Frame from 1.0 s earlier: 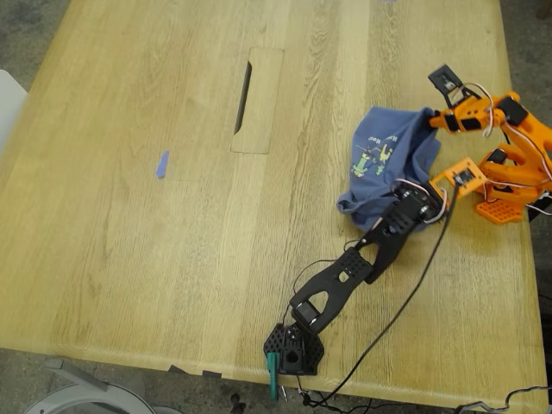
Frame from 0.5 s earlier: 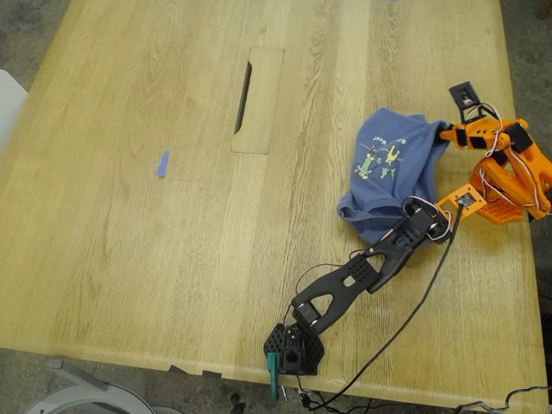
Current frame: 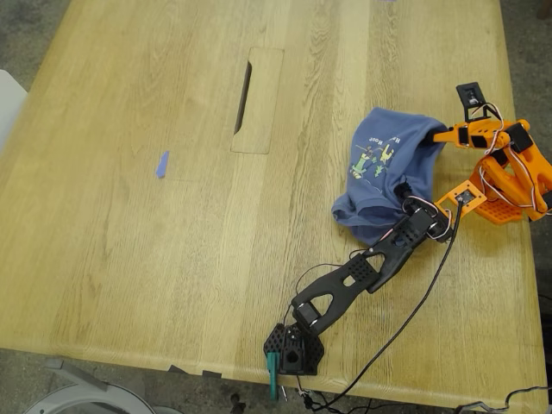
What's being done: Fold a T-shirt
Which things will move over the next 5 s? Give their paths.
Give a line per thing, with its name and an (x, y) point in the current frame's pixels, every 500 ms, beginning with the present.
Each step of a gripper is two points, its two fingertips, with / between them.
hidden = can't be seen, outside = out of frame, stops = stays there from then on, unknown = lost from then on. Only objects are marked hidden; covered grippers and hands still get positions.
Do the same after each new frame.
blue T-shirt: (389, 172) (390, 173) (390, 174) (392, 177) (395, 181) (393, 182) stops
left gripper: (400, 187)/(416, 217) (407, 186)/(421, 217) (413, 184)/(426, 217) (398, 183)/(408, 207) (368, 183)/(376, 190) (356, 185)/(362, 188) (347, 188)/(353, 191) (347, 181)/(359, 189) (360, 175)/(373, 188) (364, 180)/(374, 191) (360, 188)/(368, 195)
right gripper: (430, 140)/(430, 135) (435, 138)/(437, 130) (440, 135)/(443, 125) (429, 142)/(431, 133) (407, 154)/(405, 149) (418, 156)/(416, 151) (437, 154)/(435, 150) (437, 143)/(436, 138) (414, 150)/(412, 146) (411, 160)/(408, 156) (426, 160)/(423, 156)

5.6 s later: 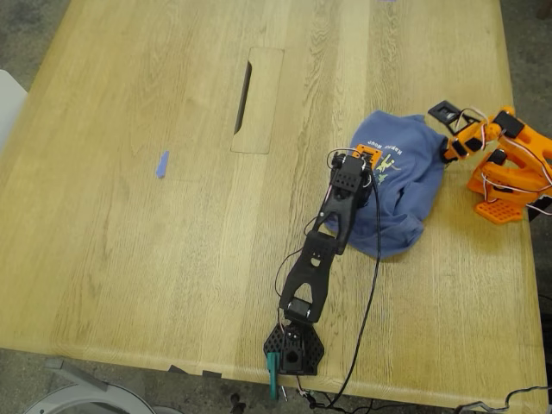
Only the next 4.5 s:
left gripper: (355, 198)/(361, 200) (335, 198)/(341, 201) (269, 255)/(275, 253) (246, 293)/(250, 289) (234, 322)/(235, 317) (228, 330)/(228, 324) (229, 334)/(228, 329) (226, 334)/(225, 329) (219, 331)/(218, 326) (217, 329)/(217, 323)
right gripper: (443, 160)/(442, 155) (459, 137)/(457, 130) (494, 137)/(493, 132) (510, 141)/(508, 137) (518, 146)/(515, 143) (519, 144)/(516, 140) (518, 146)/(515, 143) (518, 145)/(515, 142) (519, 141)/(516, 138) (519, 138)/(516, 135)

